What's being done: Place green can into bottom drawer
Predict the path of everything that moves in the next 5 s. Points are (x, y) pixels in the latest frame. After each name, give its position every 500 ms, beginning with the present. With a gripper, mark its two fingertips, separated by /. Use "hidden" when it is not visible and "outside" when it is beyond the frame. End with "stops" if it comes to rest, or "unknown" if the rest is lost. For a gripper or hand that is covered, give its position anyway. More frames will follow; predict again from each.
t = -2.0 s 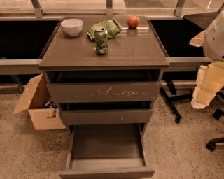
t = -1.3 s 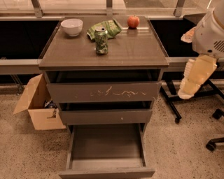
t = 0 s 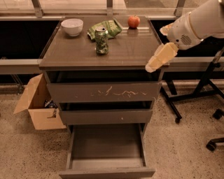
green soda can: (101, 41) (101, 41) (101, 41) (101, 41) (101, 41) (101, 41) (101, 41) (99, 38) (96, 35) (96, 38) (95, 42)
robot gripper: (149, 70)/(161, 30) (132, 63)/(144, 28) (115, 57)/(127, 26) (103, 52)/(114, 24) (101, 50)/(112, 23) (98, 49)/(108, 22) (95, 45)/(101, 30) (93, 41)/(99, 27) (91, 36)/(96, 24) (91, 40)/(95, 28) (91, 44)/(95, 31)

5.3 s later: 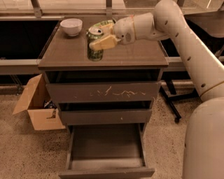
green soda can: (95, 44) (91, 60) (89, 77) (88, 90) (89, 101) (92, 114) (93, 129) (95, 137) (101, 142) (109, 146) (116, 147)
robot gripper: (91, 47)/(95, 33) (86, 65)/(90, 48) (83, 83)/(86, 65) (83, 96)/(86, 79) (84, 107)/(87, 90) (87, 120)/(89, 103) (89, 135)/(90, 119) (91, 142)/(92, 126) (97, 148)/(98, 132) (105, 152)/(106, 137) (112, 152)/(112, 139)

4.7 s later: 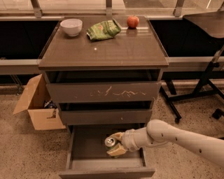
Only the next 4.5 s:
green soda can: (112, 148) (117, 147) (119, 146) (120, 144) (121, 144) (120, 144) (122, 145) (121, 146) (122, 146) (123, 147)
robot gripper: (108, 153)/(109, 138) (113, 152)/(113, 139) (115, 150)/(115, 138) (116, 148)/(116, 137) (117, 146)/(117, 136) (117, 147)/(117, 137) (118, 148)/(118, 138) (117, 149)/(118, 138) (118, 151)/(121, 135) (118, 153)/(124, 133)

